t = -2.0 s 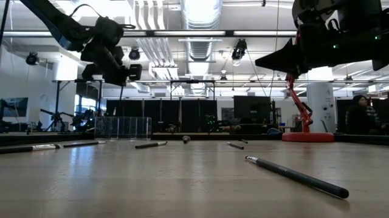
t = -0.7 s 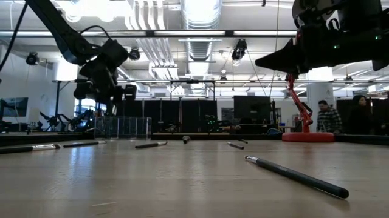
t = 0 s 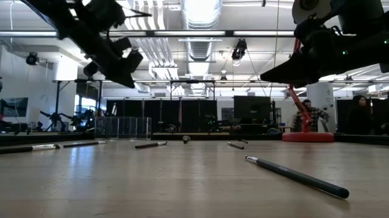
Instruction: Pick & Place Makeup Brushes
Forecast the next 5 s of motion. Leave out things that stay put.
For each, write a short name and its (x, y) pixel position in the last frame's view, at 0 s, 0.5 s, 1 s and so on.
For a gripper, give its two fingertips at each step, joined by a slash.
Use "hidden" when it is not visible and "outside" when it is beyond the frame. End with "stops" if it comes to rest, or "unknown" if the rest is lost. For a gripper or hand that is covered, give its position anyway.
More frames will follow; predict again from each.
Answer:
slim black makeup brush: (85, 144) (85, 144) (85, 144) (85, 144) (85, 144) (94, 137) (99, 136) (102, 140) (105, 143) stops
robot's left gripper: (133, 86)/(133, 86) (107, 97)/(107, 97) (101, 121)/(101, 121) (99, 134)/(103, 135) (101, 141)/(105, 142) (109, 135)/(109, 135) (120, 100)/(120, 100) (120, 123)/(122, 123) (130, 137)/(134, 138) (126, 140)/(131, 141) (125, 141)/(126, 141)

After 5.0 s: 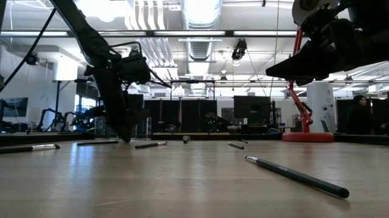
slim black makeup brush: (102, 143) (104, 122) (106, 101) (108, 85) (110, 95) (112, 104) (111, 112) (110, 119) (107, 121) stops
robot's left gripper: (125, 141)/(126, 141) (133, 118)/(133, 118) (128, 70)/(128, 70) (110, 68)/(110, 68) (115, 76)/(115, 76) (116, 84)/(116, 84) (116, 94)/(116, 94) (111, 95)/(114, 95) (127, 85)/(127, 85) (136, 90)/(136, 90) (136, 107)/(136, 107)

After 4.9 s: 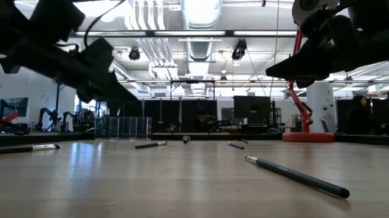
slim black makeup brush: (235, 145) (235, 145) (235, 145) (235, 145) (243, 145) (244, 128) (238, 99) (233, 72) (227, 45) (222, 18) (212, 16)
robot's left gripper: (136, 100)/(136, 100) (151, 109)/(151, 109) (150, 124)/(150, 124) (147, 126)/(147, 126) (146, 128)/(146, 128) (145, 129)/(145, 129) (155, 111)/(155, 111) (185, 50)/(186, 46) outside outside outside
robot's right gripper: (265, 73)/(265, 73) (267, 91)/(267, 91) (238, 124)/(244, 125) (227, 141)/(234, 141) (224, 142)/(228, 142) (227, 143)/(227, 143) (224, 111)/(224, 111) (220, 17)/(220, 17) outside outside outside

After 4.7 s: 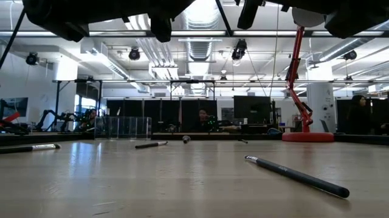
slim black makeup brush: (220, 7) (206, 23) (192, 38) (163, 63) (136, 92) (125, 110) (123, 117) (123, 120) stops
robot's left gripper: outside outside (203, 9)/(203, 8) (165, 49)/(165, 49) (134, 81)/(134, 81) (129, 103)/(129, 103) (127, 109)/(127, 109) (123, 113)/(125, 113) (122, 101)/(125, 101) (136, 82)/(136, 82) (131, 96)/(131, 96)
robot's right gripper: outside outside outside (204, 33)/(205, 34) (205, 54)/(205, 54) (203, 57)/(203, 57) (201, 58)/(201, 58) (202, 61)/(202, 61) (203, 69)/(203, 69) (217, 92)/(217, 92) (232, 103)/(232, 103)

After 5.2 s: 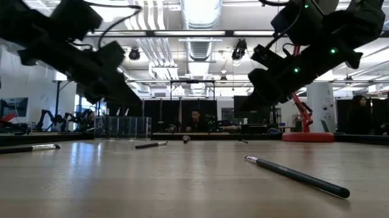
black makeup brush with silver ferrule: (151, 145) (151, 145) (150, 141) (148, 143) (146, 145) (146, 134) (145, 123) (138, 109) (130, 94) (129, 91) (129, 100)
robot's left gripper: (140, 103)/(140, 103) (163, 129)/(168, 129) (160, 141)/(164, 142) (163, 133)/(167, 133) (159, 141)/(163, 141) (159, 143)/(163, 143) (164, 125)/(164, 125) (150, 75)/(150, 75) (133, 66)/(133, 66) (135, 79)/(135, 79) (135, 85)/(135, 85)
robot's right gripper: (239, 111)/(239, 111) (249, 119)/(249, 119) (249, 118)/(249, 118) (249, 118)/(249, 118) (248, 117)/(248, 117) (248, 117)/(248, 117) (248, 117)/(248, 117) (248, 117)/(248, 117) (245, 114)/(245, 114) (243, 110)/(243, 110) (243, 110)/(243, 110)

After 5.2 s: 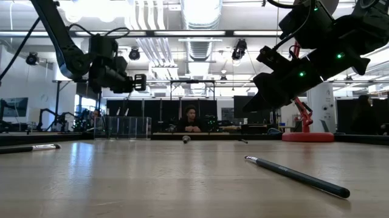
black makeup brush with silver ferrule: (127, 102) (126, 113) (126, 115) (126, 121) stops
thick black makeup brush with long silver ferrule: (26, 149) (26, 149) (26, 149) (26, 149) (26, 149) (26, 149) (26, 149) (26, 149) (26, 149) (24, 149) (93, 98)
robot's left gripper: (132, 89)/(132, 89) (131, 97)/(131, 97) (131, 100)/(131, 100) (129, 104)/(130, 104) (132, 96)/(134, 96) (125, 93)/(125, 93) (91, 89)/(91, 89) (52, 125)/(56, 125) (53, 140)/(57, 140) (58, 146)/(60, 146) (128, 82)/(128, 82)

